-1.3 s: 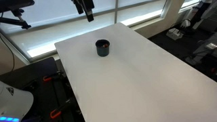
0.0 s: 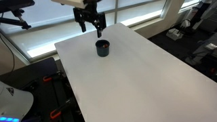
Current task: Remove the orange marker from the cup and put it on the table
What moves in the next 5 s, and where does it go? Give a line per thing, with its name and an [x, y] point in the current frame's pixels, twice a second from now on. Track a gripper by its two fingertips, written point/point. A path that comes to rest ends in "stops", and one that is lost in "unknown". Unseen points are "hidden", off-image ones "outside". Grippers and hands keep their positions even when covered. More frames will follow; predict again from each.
orange marker: [104, 47] [104, 47] [104, 47] [104, 47] [104, 47] [104, 47] [104, 47] [104, 47] [103, 47] [105, 43] [115, 21]
gripper: [99, 36]/[85, 31] [110, 45]/[96, 42] [112, 46]/[98, 44] [107, 42]/[94, 43] [106, 39]/[94, 40] [110, 38]/[101, 39] [110, 41]/[101, 42] [108, 45]/[101, 45] [105, 47]/[102, 47] [106, 42]/[104, 42] [115, 17]/[112, 17]

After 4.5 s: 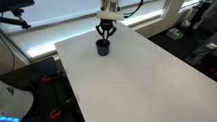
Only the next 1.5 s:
orange marker: [105, 42] [115, 20] [119, 35] [121, 51]
gripper: [107, 41]/[104, 41] [117, 17]/[114, 17] [124, 40]/[121, 39] [120, 53]/[118, 52]

